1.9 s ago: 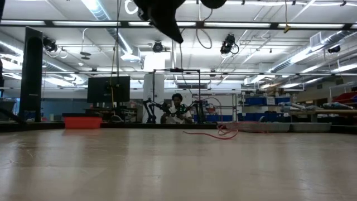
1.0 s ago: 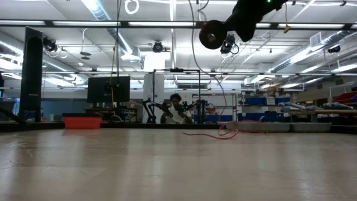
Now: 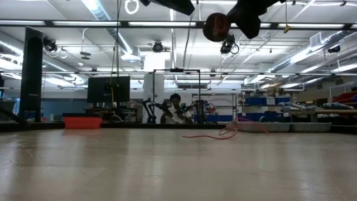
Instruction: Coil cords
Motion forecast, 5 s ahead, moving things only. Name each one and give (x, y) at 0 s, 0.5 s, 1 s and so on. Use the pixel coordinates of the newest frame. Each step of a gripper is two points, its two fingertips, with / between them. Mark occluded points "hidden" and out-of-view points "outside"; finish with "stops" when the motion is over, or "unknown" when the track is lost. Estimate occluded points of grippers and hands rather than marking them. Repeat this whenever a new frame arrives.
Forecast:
black spool: (216, 27) (213, 9) (205, 7) (204, 6) (205, 5) (197, 11) (194, 15) (194, 16) (195, 16) (200, 11) (196, 16)
red cord: (223, 112) (231, 109) (239, 108) (239, 108) (239, 108) (232, 113) (227, 116) (225, 116) (222, 116) stops
robot's left gripper: (191, 11)/(192, 10) (179, 8)/(181, 9) outside/(188, 0) (191, 0)/(192, 2) (196, 2)/(196, 2) (190, 8)/(190, 8) (184, 13)/(184, 13) (188, 12)/(188, 12) (176, 22)/(176, 22) (189, 5)/(189, 5) (184, 14)/(184, 14)
robot's right gripper: (225, 19)/(225, 19) outside outside outside outside outside (219, 21)/(219, 22) (210, 49)/(210, 49) (219, 52)/(216, 52) (225, 52)/(221, 53) (216, 38)/(214, 38)

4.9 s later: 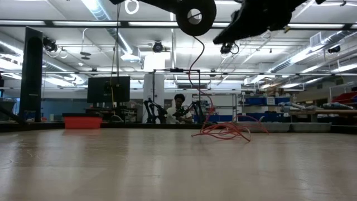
black spool: (196, 16) (199, 15) (199, 17) (198, 17) (199, 13) (200, 7) (202, 2) hidden hidden hidden (203, 1)
robot's left gripper: (184, 14)/(184, 14) (187, 13)/(187, 13) (188, 15)/(188, 15) (189, 13)/(189, 13) (186, 6)/(188, 8) (180, 20)/(185, 18) (190, 23)/(195, 19) (197, 17)/(203, 12) (195, 18)/(201, 14) (194, 19)/(200, 16) (182, 16)/(188, 14)
robot's right gripper: (216, 41)/(215, 41) (215, 30)/(214, 28) (211, 14)/(211, 12) (210, 12)/(210, 12) (212, 18)/(212, 18) (220, 2)/(220, 2) outside outside outside outside outside

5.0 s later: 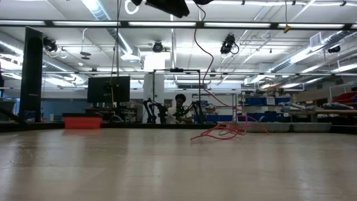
black spool: (203, 1) (208, 2) (203, 21) (196, 23) (196, 26) (203, 41) (200, 35) (203, 37) (206, 38) (207, 39) (204, 36)
red cord: (223, 109) (223, 112) (220, 116) (218, 116) (217, 117) (216, 119) (216, 117) (214, 114) (212, 112) (211, 109) (219, 105)
robot's left gripper: (182, 16)/(188, 14) (178, 20)/(182, 18) (186, 53)/(186, 46) (190, 63)/(192, 57) (188, 70)/(190, 65) (187, 71)/(189, 67) (185, 75)/(188, 71) (187, 71)/(189, 67) (180, 73)/(180, 73) (170, 37)/(170, 37) outside
robot's right gripper: outside outside (215, 17)/(215, 17) (206, 20)/(206, 20) (207, 24)/(207, 24) (214, 38)/(214, 38) (208, 29)/(208, 29) (205, 19)/(205, 19) (208, 24)/(208, 24) (216, 36)/(216, 36) (215, 38)/(215, 38)

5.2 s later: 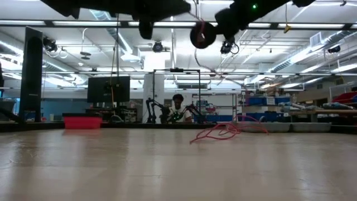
black spool: (203, 35) (213, 45) (224, 54) (234, 64) (221, 45) (208, 4) (206, 13) (239, 56) (236, 58) (224, 49) (207, 19)
red cord: (221, 104) (219, 103) (217, 103) (215, 102) (219, 101) (218, 103) (203, 106) (203, 103) (207, 102) (213, 102) (213, 104)
robot's left gripper: (191, 7)/(191, 7) (202, 46)/(202, 46) (174, 70)/(174, 70) (177, 17)/(177, 17) outside (174, 14)/(174, 14) (156, 52)/(156, 52) (165, 27)/(165, 27) (169, 4)/(169, 4) outside (174, 24)/(174, 24)
robot's right gripper: (212, 31)/(212, 31) (207, 13)/(207, 13) (228, 27)/(228, 27) (243, 56)/(243, 56) (230, 42)/(230, 42) (218, 1)/(218, 1) (214, 5)/(214, 5) (246, 57)/(246, 57) (257, 71)/(257, 71) (244, 53)/(244, 53) (215, 15)/(215, 15)

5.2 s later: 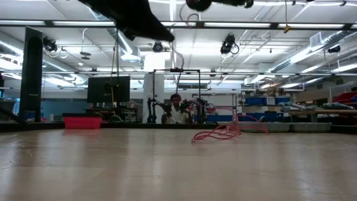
black spool: (199, 2) hidden hidden hidden hidden (259, 70) (257, 66) (243, 54) (225, 33) (217, 16) (216, 9)
red cord: (211, 106) (215, 104) (208, 106) (191, 110) (184, 107) (185, 104) (186, 100) (195, 109) (201, 120) stops
robot's left gripper: (173, 38)/(173, 38) (181, 23)/(181, 23) (164, 52)/(164, 52) (136, 81)/(136, 81) (128, 58)/(128, 58) (138, 26)/(138, 26) (142, 9)/(142, 9) (151, 3)/(151, 1) (156, 20)/(158, 14) (182, 54)/(189, 51) (197, 43)/(204, 38)
robot's right gripper: outside outside outside outside outside (264, 62)/(264, 62) (268, 66)/(268, 66) (248, 45)/(248, 45) (234, 28)/(234, 28) (228, 5)/(228, 5) (228, 2)/(228, 2)

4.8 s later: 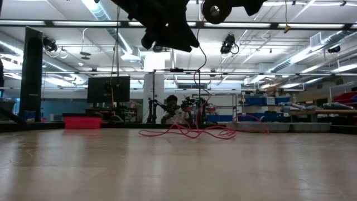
black spool: (216, 9) (215, 8) (215, 10) (218, 14) (224, 23) (230, 34) (234, 49) (228, 46) (213, 16) (213, 9) (206, 0)
red cord: (201, 121) (201, 120) (201, 120) (202, 120) (196, 118) (190, 115) (189, 112) (192, 112) (197, 114) (198, 116) (194, 117)
robot's left gripper: (191, 50)/(198, 46) (198, 42)/(204, 37) (198, 42)/(198, 42) (210, 24)/(210, 24) (184, 68)/(184, 68) (154, 40)/(154, 40) (152, 23)/(152, 23) outside (184, 19)/(184, 19) (205, 24)/(205, 24) (176, 69)/(176, 69)
robot's right gripper: (228, 2)/(228, 2) (227, 2)/(227, 2) (226, 1)/(226, 1) (229, 10)/(229, 10) (223, 2)/(223, 2) (237, 23)/(237, 23) (246, 45)/(246, 45) (239, 46)/(239, 46) (223, 11)/(223, 11) (225, 2)/(225, 2) outside

